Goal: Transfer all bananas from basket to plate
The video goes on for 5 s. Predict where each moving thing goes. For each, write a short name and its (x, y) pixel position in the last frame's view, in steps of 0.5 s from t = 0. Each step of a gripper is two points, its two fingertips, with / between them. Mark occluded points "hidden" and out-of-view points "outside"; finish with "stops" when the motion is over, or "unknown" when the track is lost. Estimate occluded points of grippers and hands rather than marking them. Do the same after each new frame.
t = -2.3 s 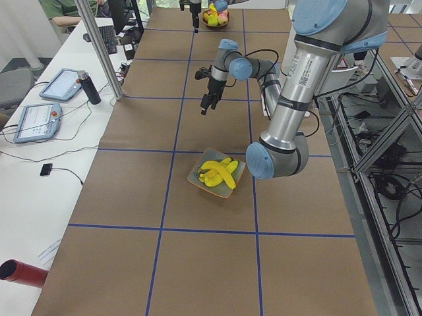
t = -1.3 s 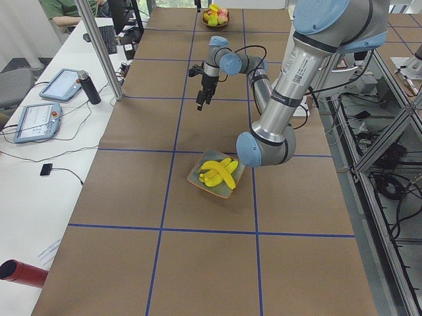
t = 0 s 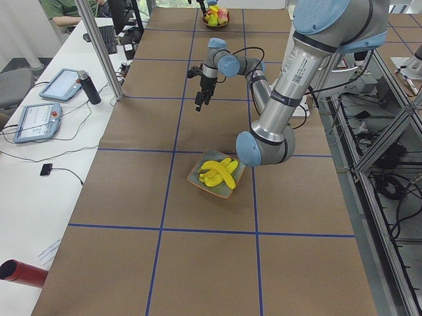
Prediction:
yellow banana: (209, 16) (209, 16) (209, 16) (209, 16) (209, 16) (210, 14) (210, 13) (211, 6) (210, 3) (206, 4) (202, 5)
robot's right gripper: (206, 17)/(204, 10) (210, 17)/(207, 12) (210, 18)/(208, 13) (210, 20)/(208, 15) (210, 20)/(208, 16) (210, 20)/(209, 17) (208, 19)/(207, 16) (207, 12)/(206, 9) outside outside outside

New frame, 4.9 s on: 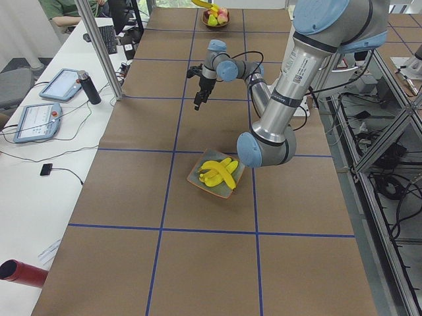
yellow banana: (204, 4) (198, 9) (196, 12) (198, 12) (200, 12) (202, 11) (201, 13) (201, 16) stops
robot's left gripper: (196, 110)/(204, 103) (198, 102)/(205, 93) (200, 94)/(205, 82) (204, 84)/(207, 69) (209, 73)/(212, 57) (218, 58)/(218, 41) (221, 45)/(219, 27) (221, 39)/(218, 21) (219, 36)/(216, 18) (215, 30)/(210, 13) (212, 29)/(207, 11)
robot's right gripper: outside (191, 4)/(190, 5) (188, 8)/(188, 11) (193, 14)/(192, 18) (194, 14)/(195, 19) (192, 9)/(193, 15) (191, 11)/(192, 17) (191, 14)/(193, 21) (193, 17)/(195, 24) stops

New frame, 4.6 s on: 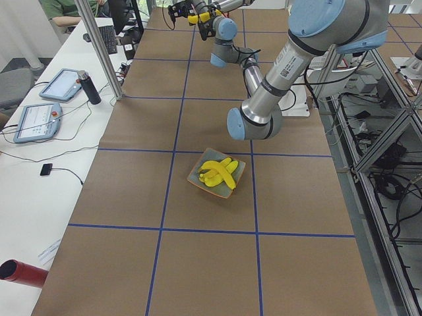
yellow banana: (202, 18) (202, 18) (202, 18) (202, 18) (202, 18) (201, 19) (200, 20) (197, 24) (193, 32) (189, 50) (185, 68)
robot's left gripper: (214, 29)/(210, 12) (212, 28)/(207, 11) (210, 27)/(205, 9) (209, 25)/(204, 8) (208, 24)/(204, 9) (207, 22)/(205, 14) (207, 22)/(205, 15) (206, 23)/(203, 15) (199, 35)/(197, 27) (196, 53)/(196, 45) (190, 73)/(189, 65)
robot's right gripper: (194, 17)/(196, 23) (195, 16)/(196, 23) (195, 16)/(196, 23) (195, 17)/(196, 23) (195, 16)/(196, 23) (194, 17)/(196, 24) (192, 12)/(196, 28) (191, 9)/(195, 25) (185, 4)/(187, 17) outside/(179, 6) (178, 1)/(177, 2)

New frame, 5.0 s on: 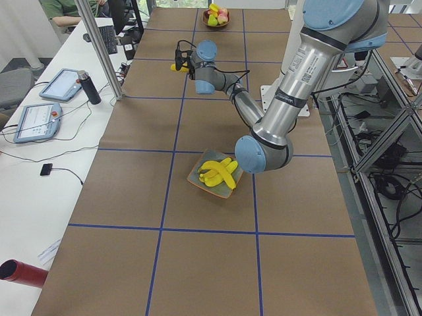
yellow banana: (185, 68) (187, 96) (190, 123) (194, 144) (202, 155) (209, 165) (213, 167) (217, 169) (219, 171) (219, 173) (219, 175)
robot's left gripper: (189, 74)/(189, 66) (182, 104)/(183, 96) (184, 132)/(187, 125) (192, 151)/(196, 144) (199, 165)/(203, 158) (207, 172)/(212, 165) (214, 175)/(218, 167) (217, 174)/(221, 166) (217, 177)/(221, 170) stops
robot's right gripper: (177, 1)/(177, 1) (178, 1)/outside (181, 1)/outside (182, 2)/outside (184, 3)/outside (185, 4)/outside (187, 5)/(189, 1) stops

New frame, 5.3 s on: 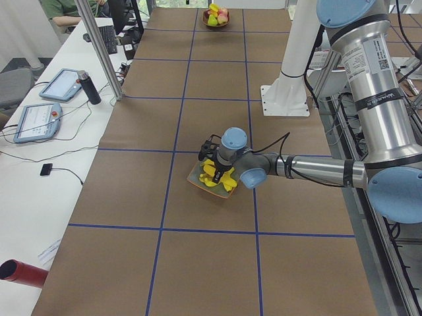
robot's left gripper: (216, 180)/(220, 171) (214, 183)/(221, 167) (213, 180)/(221, 164) (213, 171)/(221, 155) (209, 166)/(217, 150) (183, 164)/(194, 148) (165, 183)/(176, 164) (162, 215)/(169, 190) (170, 223)/(175, 198) (176, 220)/(179, 197) (179, 223)/(182, 200)
robot's right gripper: (189, 5)/(191, 1) (189, 5)/(191, 1) (190, 5)/(192, 1) (191, 5)/(193, 1) (197, 7)/(199, 2) (202, 5)/outside (206, 3)/outside (210, 1)/outside stops

